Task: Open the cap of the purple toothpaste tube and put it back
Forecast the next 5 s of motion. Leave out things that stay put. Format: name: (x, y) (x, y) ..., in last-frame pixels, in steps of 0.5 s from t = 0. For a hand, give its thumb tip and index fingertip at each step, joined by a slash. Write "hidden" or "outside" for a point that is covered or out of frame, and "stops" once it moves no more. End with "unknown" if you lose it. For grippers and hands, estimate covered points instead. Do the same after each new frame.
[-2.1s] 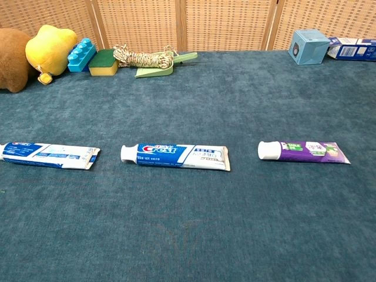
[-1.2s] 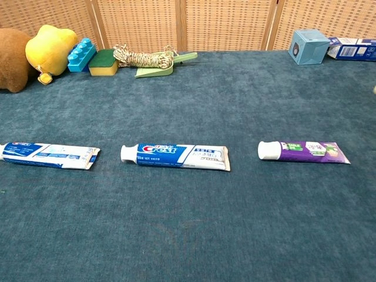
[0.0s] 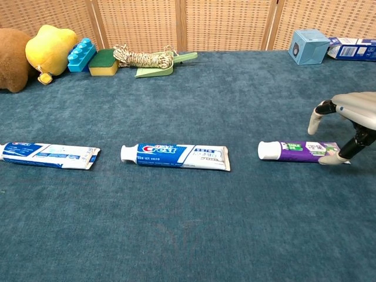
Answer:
purple toothpaste tube: (302, 152) (302, 152) (297, 154) (294, 147) (299, 126) (308, 99) (294, 112) (268, 121) (246, 130) (234, 131) (230, 131)
left robot hand: outside outside outside outside outside outside (60, 88)/(98, 55) (124, 107)/(165, 73) (159, 117)/(204, 79) (168, 125)/(215, 90) (176, 124)/(213, 98)
right robot hand: (321, 160)/(311, 132) (318, 163)/(311, 140) (311, 161)/(305, 144) (305, 152)/(302, 137) (312, 132)/(309, 118) (325, 107)/(322, 93) (311, 121)/(307, 106) (286, 130)/(282, 115) (265, 140)/(261, 123) (254, 141)/(250, 125) (250, 143)/(245, 127)

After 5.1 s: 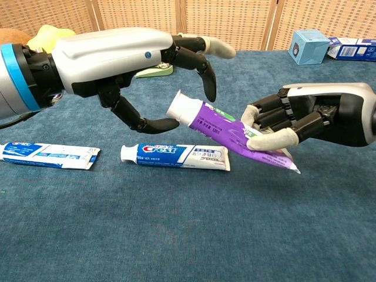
purple toothpaste tube: (230, 132) (232, 128) (236, 123) (240, 119) (243, 114) (249, 108) (255, 103) (259, 92) (265, 78) (269, 65) (275, 47)
left robot hand: (177, 123)/(212, 100) (181, 117)/(211, 96) (184, 108)/(211, 86) (185, 101)/(210, 79) (185, 96)/(208, 74) (184, 91)/(205, 70) (182, 84)/(204, 63) (181, 77)/(202, 56) (178, 70)/(199, 49) (173, 66)/(193, 45) (165, 68)/(181, 49)
right robot hand: (249, 144)/(245, 127) (251, 140)/(247, 125) (254, 136)/(251, 120) (258, 132)/(255, 117) (262, 125)/(259, 111) (270, 118)/(264, 106) (275, 110)/(269, 100) (279, 93)/(272, 87) (285, 71)/(276, 71) (290, 50)/(280, 56) (296, 24)/(283, 36)

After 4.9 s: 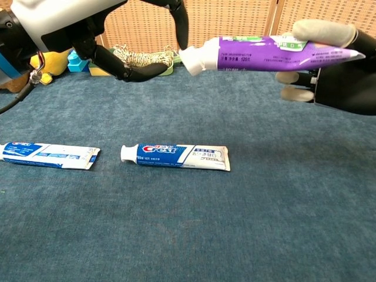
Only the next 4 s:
purple toothpaste tube: (275, 54) (274, 19) (273, 21) (275, 40) (288, 67) (312, 101) (327, 157) (331, 162) (331, 162)
left robot hand: (166, 67)/(183, 48) (162, 70)/(171, 56) (137, 47)/(147, 33) (100, 16)/(112, 0) outside outside outside outside outside
right robot hand: (295, 29)/(283, 42) (298, 1)/(281, 12) (294, 7)/(278, 15) (293, 22)/(282, 35) (300, 49)/(297, 56) (326, 59)/(318, 68) (362, 32)/(333, 59) (370, 25)/(349, 41) outside

